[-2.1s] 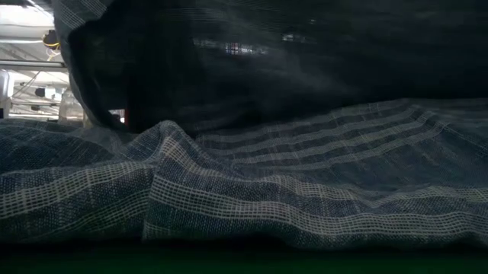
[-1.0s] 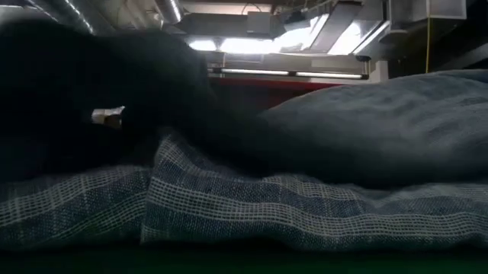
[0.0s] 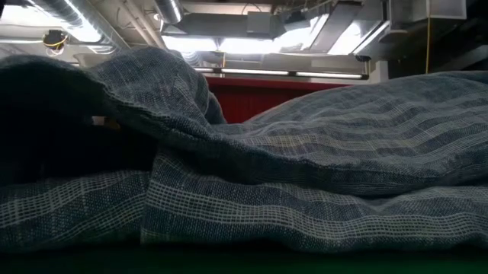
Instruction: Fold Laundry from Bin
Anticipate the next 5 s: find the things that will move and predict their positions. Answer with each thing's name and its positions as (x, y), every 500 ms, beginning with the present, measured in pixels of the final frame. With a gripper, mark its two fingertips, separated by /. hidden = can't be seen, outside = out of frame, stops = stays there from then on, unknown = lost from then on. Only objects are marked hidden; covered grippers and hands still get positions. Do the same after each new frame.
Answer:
robot's left gripper: outside outside (301, 22)/(314, 9) (311, 55)/(325, 45) (315, 69)/(329, 61) (316, 68)/(331, 60) (318, 67)/(332, 59) stops
robot's right gripper: outside outside/(485, 103) outside/(484, 111) outside/(473, 124) (485, 131)/(483, 130) outside outside outside outside outside outside

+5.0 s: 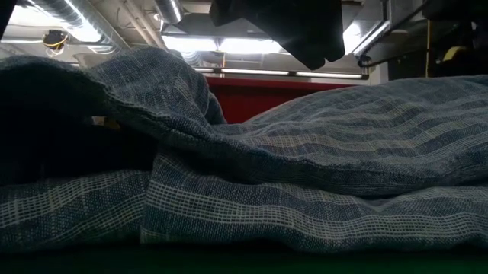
robot's left gripper: (319, 65)/(334, 57) (319, 79)/(333, 74) (238, 184)/(244, 190) (214, 171)/(217, 177) (286, 89)/(293, 88) (290, 97)/(298, 96) (291, 97)/(299, 96) (249, 99)/(254, 100) (182, 38)/(182, 35) outside (78, 21)/(85, 15)

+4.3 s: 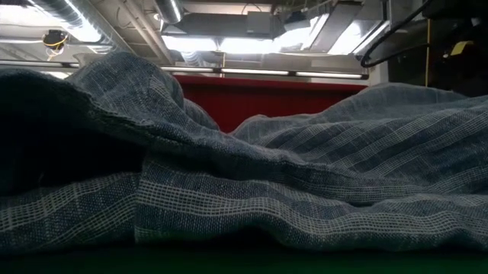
robot's left gripper: outside outside (89, 71)/(98, 65) (101, 108)/(118, 101) (93, 114)/(110, 106) (86, 123)/(100, 114) (35, 116)/(47, 104) (131, 96)/(146, 77) (201, 104)/(216, 92) (196, 139)/(212, 128) (194, 124)/(194, 124)
robot's right gripper: outside outside (478, 64)/(475, 75) (475, 61)/(472, 72) stops

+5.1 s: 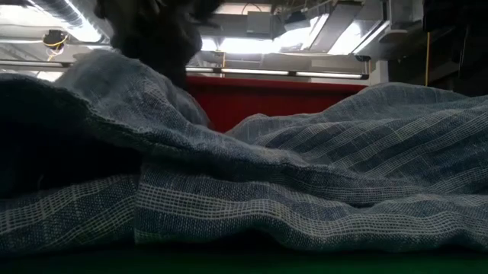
blue striped garment: (243, 166) (241, 162) (238, 157) (236, 155) (236, 156) (236, 157) (236, 159) stops
robot's left gripper: (186, 111)/(186, 111) outside outside outside outside outside outside outside outside stops
robot's right gripper: (474, 61)/(470, 73) (474, 61)/(471, 73) (474, 61)/(471, 73) (480, 48)/(474, 63) outside outside outside outside outside outside outside

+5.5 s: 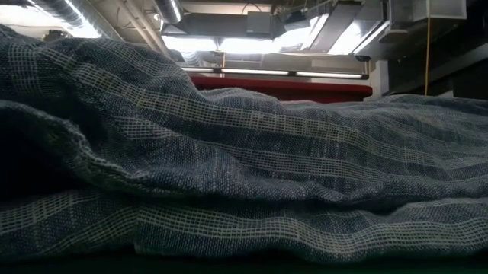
robot's left gripper: outside outside/(3, 21) outside (14, 120)/(30, 115) outside outside outside outside outside outside (74, 24)/outside

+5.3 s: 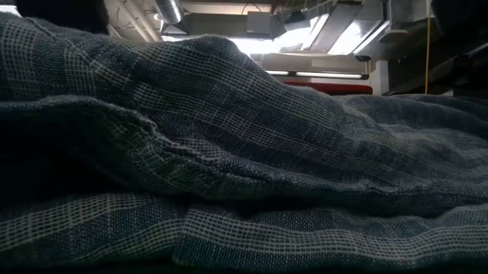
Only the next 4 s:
robot's left gripper: (115, 80)/(104, 56) (112, 144)/(97, 137) (93, 117)/(93, 117) outside outside outside outside outside outside

